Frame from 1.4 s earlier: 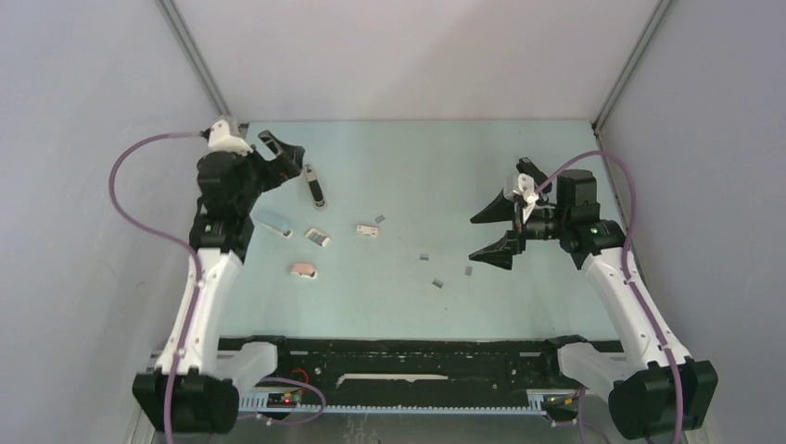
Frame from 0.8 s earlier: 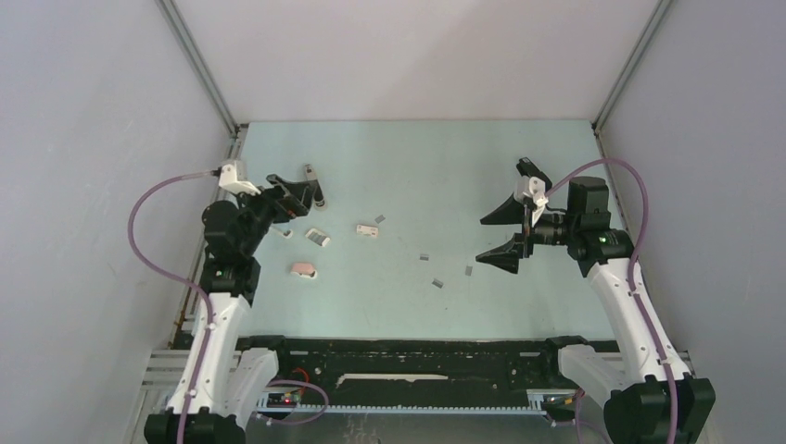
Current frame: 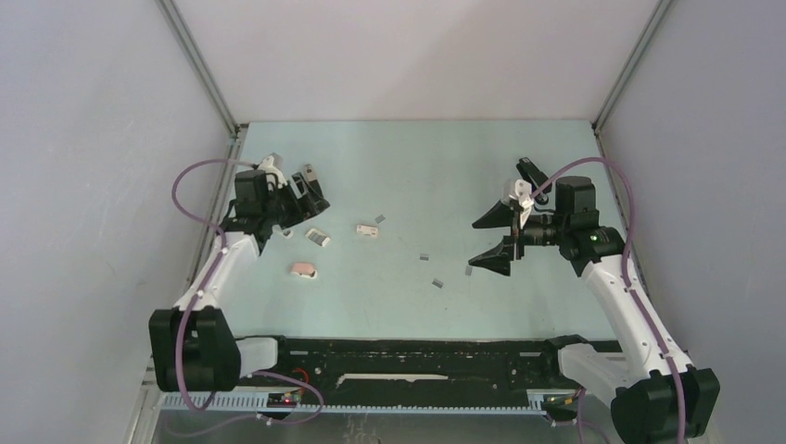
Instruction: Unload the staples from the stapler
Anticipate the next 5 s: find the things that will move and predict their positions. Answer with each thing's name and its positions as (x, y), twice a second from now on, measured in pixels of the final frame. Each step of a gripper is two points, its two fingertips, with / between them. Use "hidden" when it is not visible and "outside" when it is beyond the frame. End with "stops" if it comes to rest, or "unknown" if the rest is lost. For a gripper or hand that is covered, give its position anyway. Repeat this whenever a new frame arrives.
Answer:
open white staple box: (318, 237) (318, 237) (318, 237) (318, 236) (319, 235) (320, 234) (328, 237) (347, 245) (372, 256) (392, 262) (390, 266)
robot's left gripper: (307, 213)/(328, 204) (299, 222)/(318, 220) (304, 224)/(317, 224) (304, 230)/(314, 231) (308, 234)/(311, 234) (310, 233)/(311, 234) (316, 235)/(316, 235) (334, 239)/(334, 239) (363, 253)/(363, 253) (379, 263)/(379, 263) (375, 270)/(382, 268)

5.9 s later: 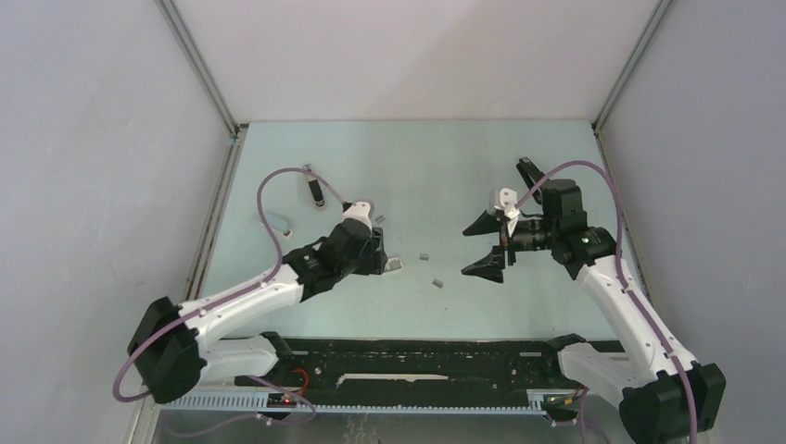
robot's left gripper: (368, 256)/(386, 258) (342, 242)/(374, 244) (346, 238)/(376, 240) (359, 214)/(386, 216) (352, 207)/(378, 206) (349, 202)/(376, 202) (353, 201)/(380, 206) (358, 203)/(383, 210) (369, 211)/(384, 216) (375, 215)/(385, 219) (378, 217)/(384, 220)
robot's right gripper: (462, 270)/(463, 234) (444, 274)/(450, 243) (438, 274)/(449, 253) (439, 272)/(448, 250) (444, 271)/(453, 249) (446, 268)/(455, 246) stops

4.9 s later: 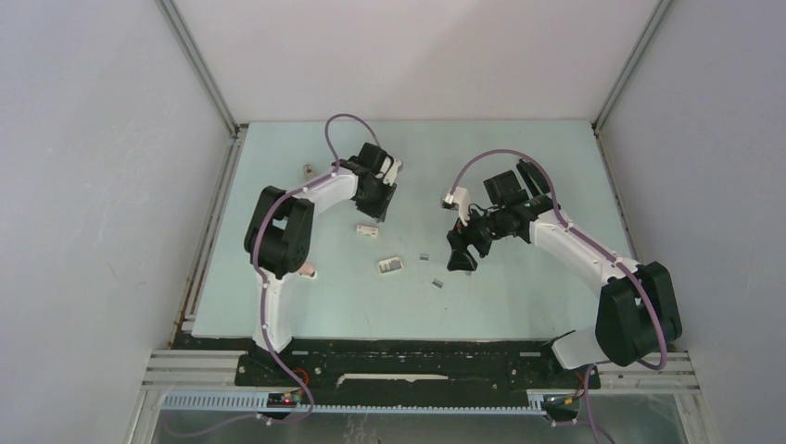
small silver staple strip: (379, 218) (379, 219) (389, 221) (400, 222) (419, 225) (435, 228) (451, 230) stops
robot's left gripper: (377, 217)/(384, 220) (378, 218)/(383, 221) (385, 220)/(385, 220) (402, 220)/(402, 220) (431, 234)/(431, 234) (447, 227)/(447, 227) (454, 234)/(454, 234) stops
robot's right gripper: (449, 267)/(458, 245) (449, 267)/(458, 246) (449, 267)/(458, 247) (452, 260)/(460, 242) (451, 243)/(454, 238) (455, 225)/(456, 226) stops

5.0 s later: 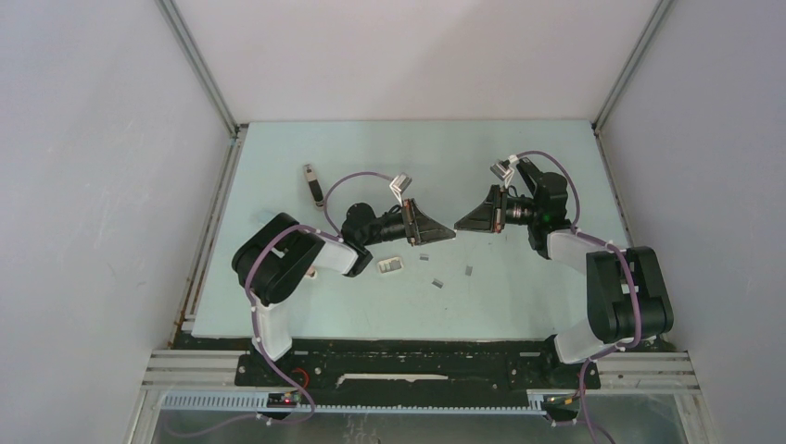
small silver staple strip: (454, 231) (454, 233) (453, 236) (446, 245) (432, 263) (422, 273) (414, 275) (406, 278) (390, 271) (385, 263) (387, 262)
robot's left gripper: (455, 234)/(455, 234) (455, 235)/(456, 234) (442, 246)/(444, 244) (399, 240)/(407, 243) (359, 247)/(375, 249) (351, 255)/(366, 255) (351, 256)/(366, 255) (347, 258)/(362, 256) (340, 259)/(355, 258) stops
robot's right gripper: (455, 225)/(455, 225) (455, 225)/(455, 225) (455, 226)/(455, 226) (448, 233)/(448, 233) (433, 254)/(433, 253) (419, 270)/(419, 269) (412, 275)/(413, 273) (403, 278)/(404, 277) (388, 265)/(390, 264) (382, 254)/(385, 252) (385, 254)/(388, 253)

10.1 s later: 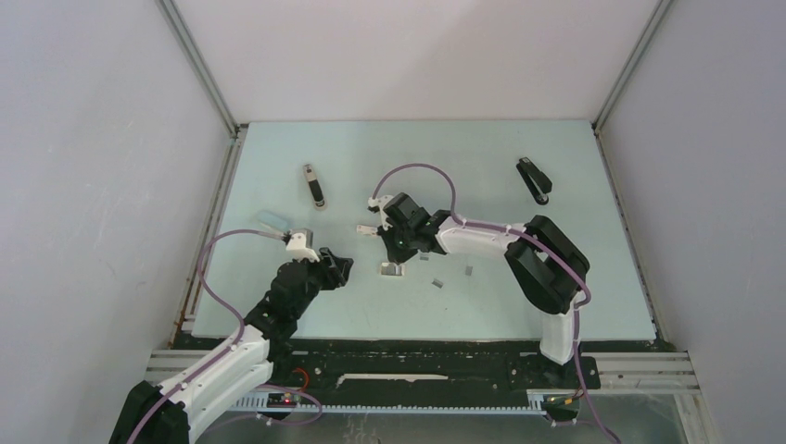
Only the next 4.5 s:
robot's left gripper: (336, 260)/(351, 259) (336, 260)/(351, 259) (336, 260)/(351, 259) (336, 260)/(351, 259) (335, 253)/(357, 253) (349, 257)/(368, 257) (383, 263)/(408, 263) (395, 248)/(423, 262) (374, 252)/(403, 264) (364, 256)/(392, 264)
robot's right gripper: (392, 258)/(392, 258) (393, 256)/(393, 256) (394, 259)/(394, 259) (395, 261)/(395, 261) (403, 243)/(407, 234) (458, 245)/(463, 227) (464, 239)/(471, 223) (465, 243)/(472, 229) (468, 245)/(476, 242) (474, 251)/(479, 251)

